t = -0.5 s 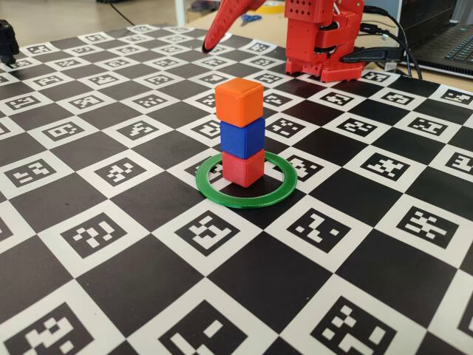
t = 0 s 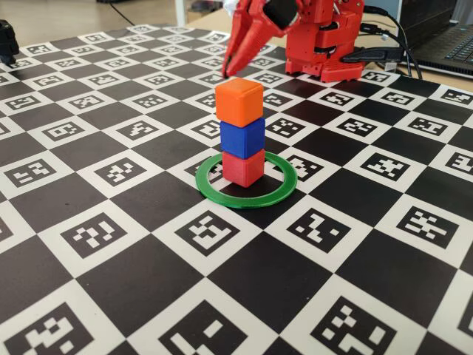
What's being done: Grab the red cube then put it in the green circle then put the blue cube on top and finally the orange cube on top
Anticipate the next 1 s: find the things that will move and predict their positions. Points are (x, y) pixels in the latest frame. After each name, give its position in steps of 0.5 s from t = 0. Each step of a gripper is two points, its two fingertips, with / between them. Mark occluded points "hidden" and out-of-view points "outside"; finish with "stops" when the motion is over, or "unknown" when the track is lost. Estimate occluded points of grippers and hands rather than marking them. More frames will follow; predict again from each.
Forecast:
red robot gripper: (223, 77)/(227, 77) (251, 84)/(256, 87) (252, 84)/(257, 87)

